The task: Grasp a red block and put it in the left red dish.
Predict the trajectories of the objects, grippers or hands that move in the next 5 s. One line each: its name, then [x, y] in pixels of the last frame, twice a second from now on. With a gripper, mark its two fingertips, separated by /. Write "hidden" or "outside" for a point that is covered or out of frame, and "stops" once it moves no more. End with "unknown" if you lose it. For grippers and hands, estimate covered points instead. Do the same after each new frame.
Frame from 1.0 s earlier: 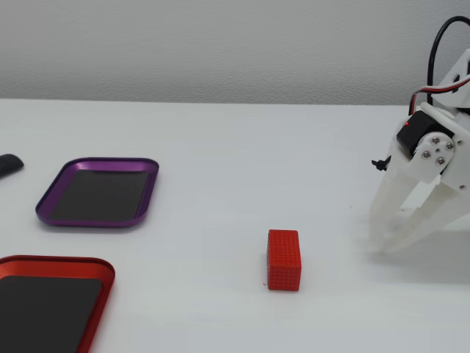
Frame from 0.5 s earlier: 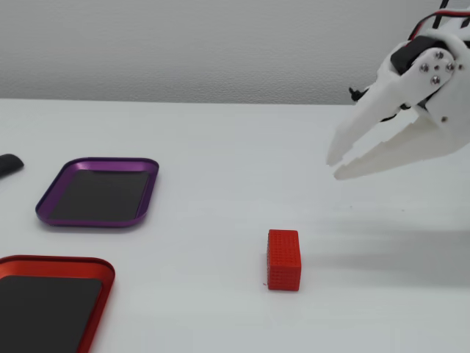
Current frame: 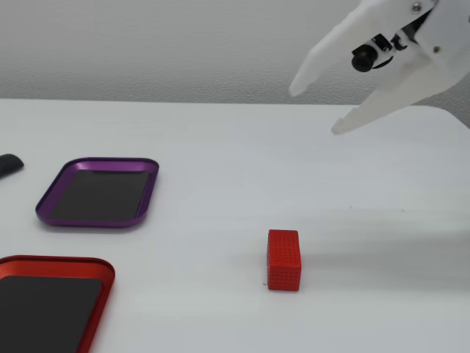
red block: [283, 260] [283, 260] [283, 260] [283, 260] [294, 261] [282, 182] [193, 112] [69, 244] [21, 316] [21, 298] [10, 305]
white robot gripper: [292, 94]/[333, 132] [281, 196]/[365, 199] [234, 243]/[322, 254] [231, 251]/[309, 265] [251, 259]/[316, 269] [249, 177]/[296, 200] [157, 94]/[204, 143] [45, 222]/[89, 264] [0, 299]/[46, 329] [0, 283]/[43, 313] [16, 290]/[62, 317]

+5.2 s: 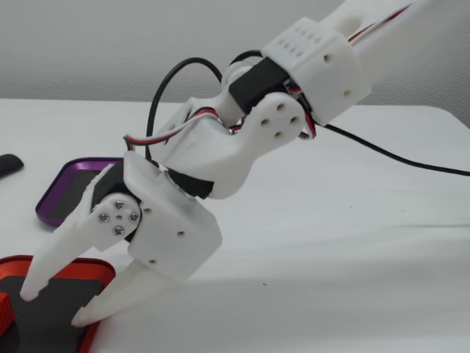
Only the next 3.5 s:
white robot gripper: [26, 299]/[74, 324] [102, 76]/[202, 140] outside [303, 63]/[340, 145] [317, 200]/[354, 231] [369, 243]/[376, 246] [374, 246]/[383, 249] [374, 246]/[383, 249]

